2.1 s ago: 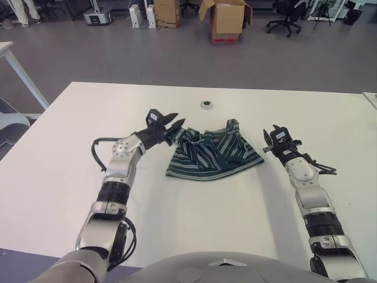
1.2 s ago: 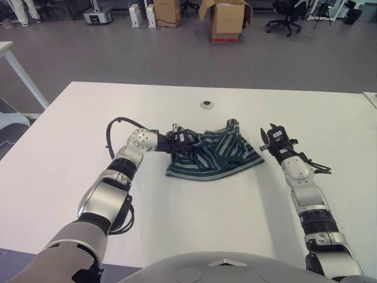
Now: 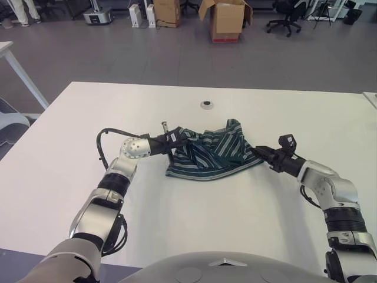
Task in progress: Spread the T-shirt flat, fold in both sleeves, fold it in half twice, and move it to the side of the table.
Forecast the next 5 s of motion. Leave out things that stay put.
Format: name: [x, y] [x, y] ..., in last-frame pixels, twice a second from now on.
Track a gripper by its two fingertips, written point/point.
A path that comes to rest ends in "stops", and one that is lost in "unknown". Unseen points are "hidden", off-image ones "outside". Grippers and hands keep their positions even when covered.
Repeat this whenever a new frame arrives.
green striped T-shirt: [213, 153] [213, 153] [213, 153] [212, 153] [212, 153] [208, 149] [202, 143] [197, 136] [201, 146] [203, 131] [209, 80]
left gripper: [190, 139]/[190, 142] [190, 140]/[190, 143] [189, 140]/[189, 143] [187, 140]/[187, 142] [185, 140]/[185, 143] [178, 132]/[178, 135] [168, 118]/[168, 120] [157, 103]/[157, 106] [167, 109]/[167, 112] [167, 91]/[167, 94] [159, 25]/[159, 28]
right gripper: [250, 150]/[255, 147] [242, 150]/[245, 147] [244, 141]/[247, 138] [252, 137]/[255, 137] [243, 144]/[244, 147] [241, 139]/[242, 143] [241, 134]/[242, 137] [241, 129]/[242, 131] [241, 149]/[242, 155] [250, 115]/[250, 117] [277, 21]/[279, 18]

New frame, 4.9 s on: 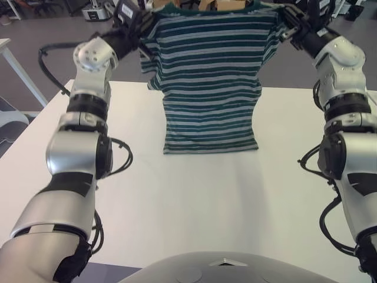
green striped T-shirt: [209, 74] [208, 101] [202, 175] [201, 197] [198, 182] [197, 179] [196, 179] [196, 179] [198, 179] [201, 178] [201, 178]
left gripper: [158, 14]/[158, 18] [163, 68]/[163, 71] [164, 219]/[162, 222] [166, 180]/[165, 188] [178, 135]/[180, 143] [145, 148]/[149, 157] [118, 170]/[122, 180] [118, 181]/[120, 187] [142, 181]/[142, 183] [172, 165]/[173, 168] [163, 128]/[166, 132]
right gripper: [280, 10]/[282, 7] [266, 66]/[267, 63] [256, 203]/[256, 195] [257, 190]/[255, 182] [251, 136]/[253, 131] [252, 133]/[256, 130] [255, 137]/[260, 134] [257, 136]/[261, 133] [256, 137]/[261, 134] [258, 151]/[262, 148] [266, 187]/[269, 184]

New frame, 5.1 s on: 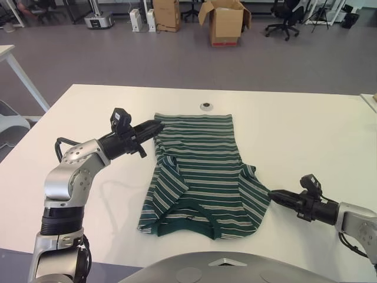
green striped T-shirt: [201, 178] [208, 178] [205, 177] [202, 177] [202, 177] [201, 180] [198, 172] [192, 156] [188, 149] [187, 150] [187, 158]
left gripper: [161, 121]/[165, 125] [161, 119]/[165, 124] [162, 120]/[165, 123] [152, 146]/[154, 154] [160, 187]/[158, 200] [171, 208]/[169, 215] [169, 187]/[168, 190] [162, 146]/[162, 149] [150, 121]/[150, 124] [164, 141]/[163, 147] [162, 145]/[161, 153]
right gripper: [267, 195]/[270, 192] [274, 190]/[276, 187] [243, 178]/[245, 175] [242, 173]/[246, 167] [248, 189]/[253, 194] [236, 210]/[239, 216] [229, 185]/[230, 185] [224, 133]/[224, 131] [222, 112]/[224, 109] [223, 147]/[224, 143] [215, 171]/[217, 166]

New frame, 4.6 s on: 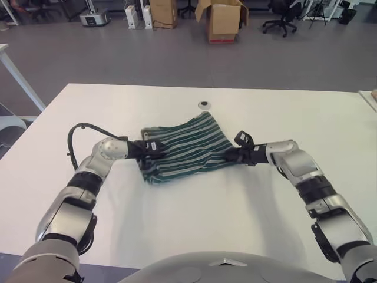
green striped T-shirt: [186, 150] [187, 160] [189, 167] [193, 168] [197, 170] [201, 170] [204, 167] [203, 158] [202, 149] [77, 142] [70, 148]
left gripper: [168, 147]/[167, 154] [160, 145]/[160, 153] [154, 142]/[155, 151] [162, 162]/[158, 172] [170, 182]/[161, 193] [178, 181]/[177, 184] [178, 153]/[178, 157] [189, 150]/[189, 154] [200, 147]/[200, 151] [80, 87]/[91, 86] [157, 108]/[164, 106]
right gripper: [223, 156]/[224, 152] [213, 175]/[215, 169] [207, 190]/[210, 184] [213, 186]/[218, 192] [220, 182]/[226, 199] [221, 180]/[223, 180] [242, 156]/[242, 153] [244, 125]/[246, 123] [247, 94]/[251, 92] [259, 100]/[262, 98] [250, 118]/[253, 117]

